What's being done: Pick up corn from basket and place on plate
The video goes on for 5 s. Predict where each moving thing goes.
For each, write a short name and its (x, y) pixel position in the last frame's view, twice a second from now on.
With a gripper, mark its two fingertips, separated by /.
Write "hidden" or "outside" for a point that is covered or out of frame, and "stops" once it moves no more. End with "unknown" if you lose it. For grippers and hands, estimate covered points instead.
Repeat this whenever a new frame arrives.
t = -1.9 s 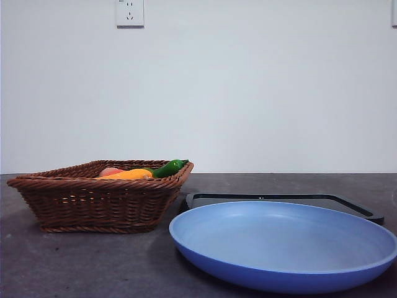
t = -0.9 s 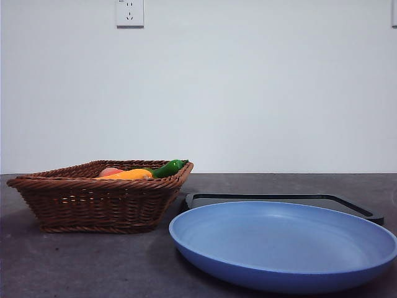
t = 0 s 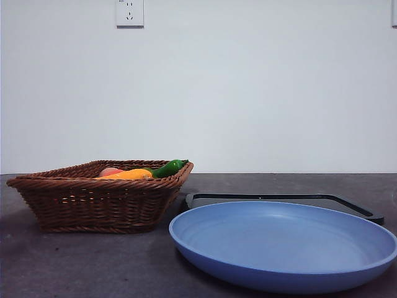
blue plate: (283, 246) (283, 246) (283, 246) (287, 242) (310, 211) (327, 134) (331, 127) (330, 126) (320, 149) (287, 154) (270, 152)
orange-yellow corn cob: (123, 180) (123, 180) (123, 180) (123, 180) (123, 180) (123, 180) (123, 180) (123, 181) (119, 130) (176, 112) (225, 120)
left gripper: outside outside outside outside (9, 89)/(47, 53) (96, 135)/(131, 127) (120, 172)/(153, 176) (123, 178)/(145, 182) (128, 123)/(152, 129) (189, 106)/(219, 104) (233, 119)/(274, 112)
right gripper: outside (370, 94)/(396, 120) (348, 188)/(379, 200) (351, 229)/(364, 229) (378, 181)/(390, 183) (396, 111)/(396, 114) outside outside (393, 136)/(396, 139) (362, 144)/(370, 147) (343, 148)/(354, 150)

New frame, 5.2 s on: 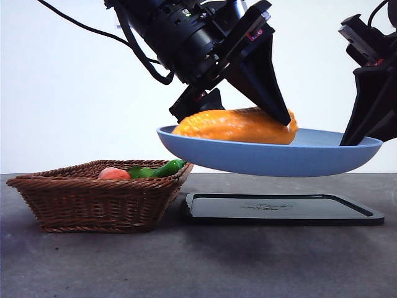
blue plate: (270, 151) (276, 158) (277, 169) (271, 196) stops
orange-yellow corn cob: (236, 128) (252, 139) (259, 157) (251, 185) (256, 186) stops
left gripper: (239, 129)/(287, 123) (240, 94)/(279, 62) (192, 34)/(224, 5) (180, 2)/(209, 0) (179, 1)/(208, 0) (179, 1)/(208, 0) outside outside outside outside outside
right gripper: (344, 147)/(355, 149) (345, 156)/(355, 157) (334, 168)/(341, 169) (325, 189)/(335, 192) (331, 158)/(352, 169) (323, 13)/(344, 31) (338, 91)/(350, 100) (330, 87)/(339, 94) stops

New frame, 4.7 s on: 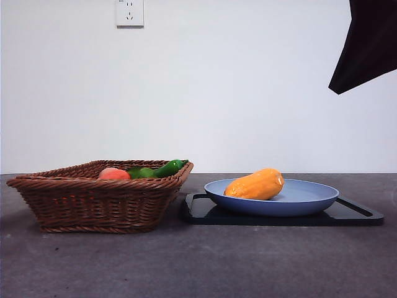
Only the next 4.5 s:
right gripper: (330, 87)/(339, 94) (330, 87)/(339, 94) (331, 85)/(340, 92) (362, 49)/(369, 55) (385, 22)/(391, 27) outside outside outside outside outside

